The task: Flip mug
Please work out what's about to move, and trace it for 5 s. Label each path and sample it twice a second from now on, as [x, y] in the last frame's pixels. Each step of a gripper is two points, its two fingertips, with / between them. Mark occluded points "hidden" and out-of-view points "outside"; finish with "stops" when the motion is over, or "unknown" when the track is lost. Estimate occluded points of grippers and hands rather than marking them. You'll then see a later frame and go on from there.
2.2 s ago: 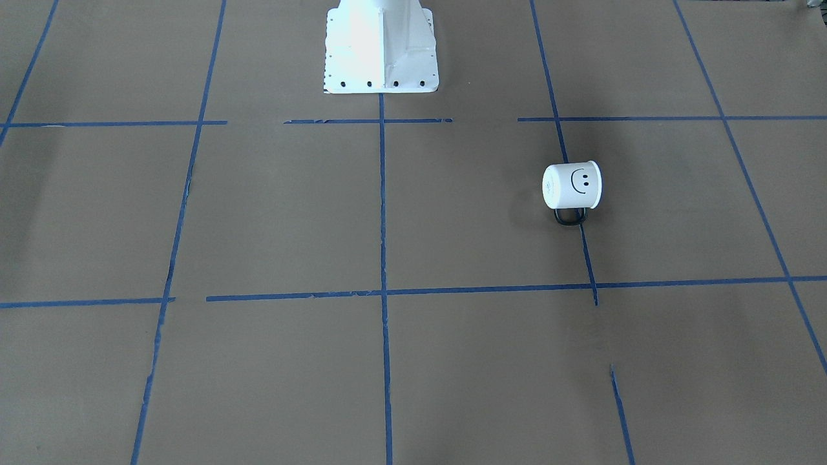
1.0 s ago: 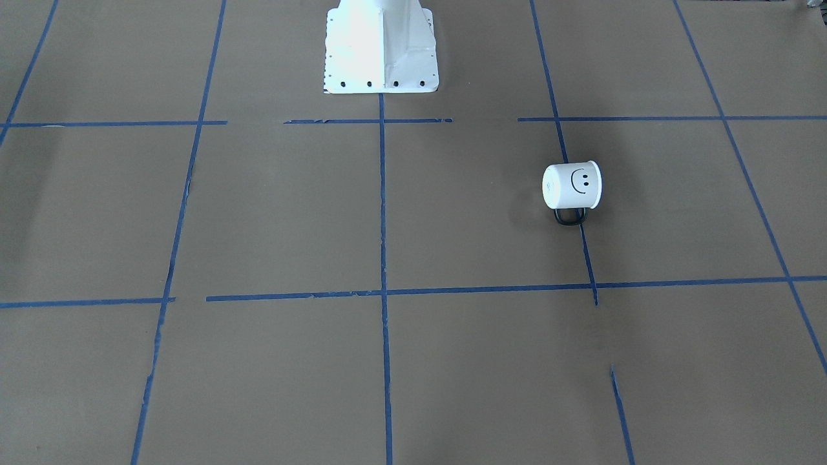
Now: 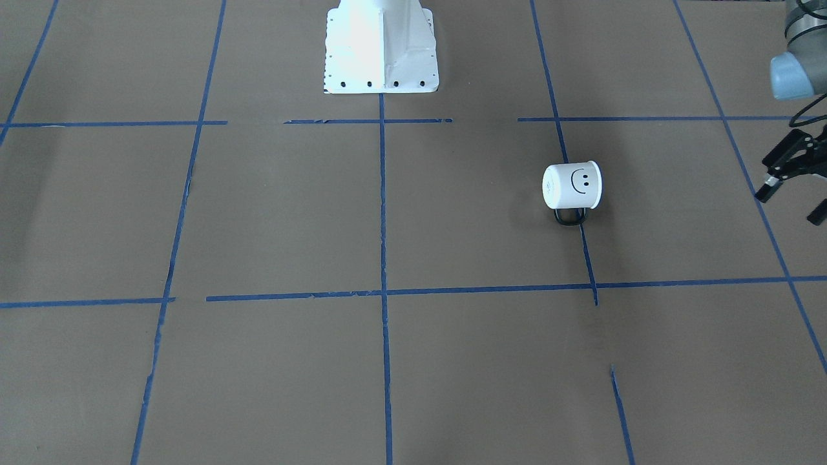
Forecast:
robot's left gripper: [817, 220]/[766, 199] [687, 203]/[659, 186] [649, 182]/[636, 165] [630, 190]/[620, 166] [641, 196]/[625, 174] [620, 199]/[604, 180] [595, 184]/[585, 166] [585, 179]/[577, 162] [573, 178]/[566, 163] [566, 172]/[564, 167] [562, 163]/[562, 162]

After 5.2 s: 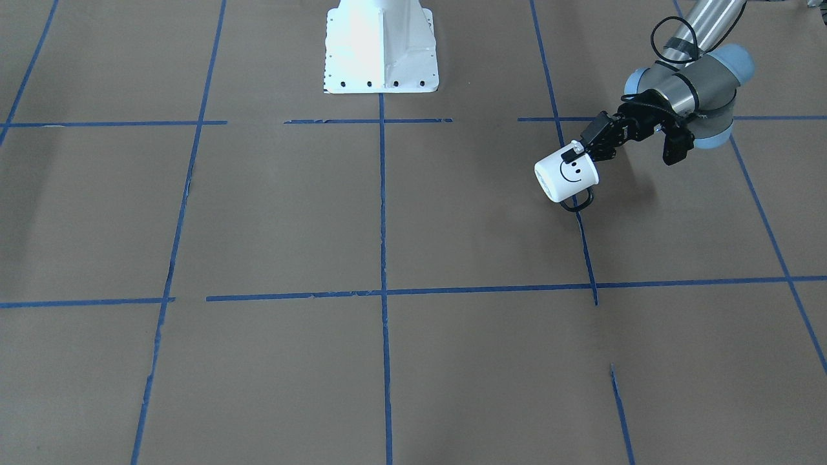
white smiley mug with black handle: [566, 176] [545, 178] [515, 183] [472, 187] [429, 191] [398, 192] [386, 189] stops
robot's left gripper: [561, 161]/[560, 160] [543, 163]/[542, 162] [498, 176]/[496, 175] [429, 189]/[427, 189] [382, 190]/[379, 191] [370, 188]/[368, 189] [369, 197]/[367, 198] [370, 196]/[366, 198] [383, 179]/[344, 189] [415, 156]/[365, 159] [565, 188]/[508, 181]

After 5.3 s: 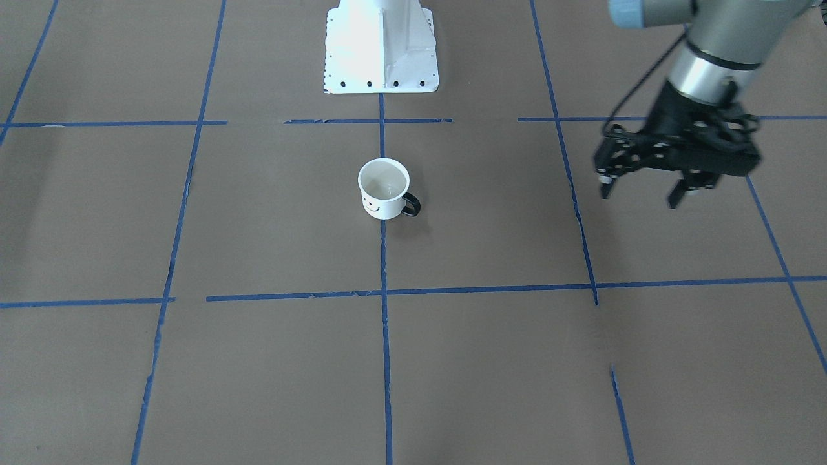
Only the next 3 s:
robot's left gripper: [699, 205]/[636, 195] outside/[815, 184] outside outside/[826, 153] outside stops

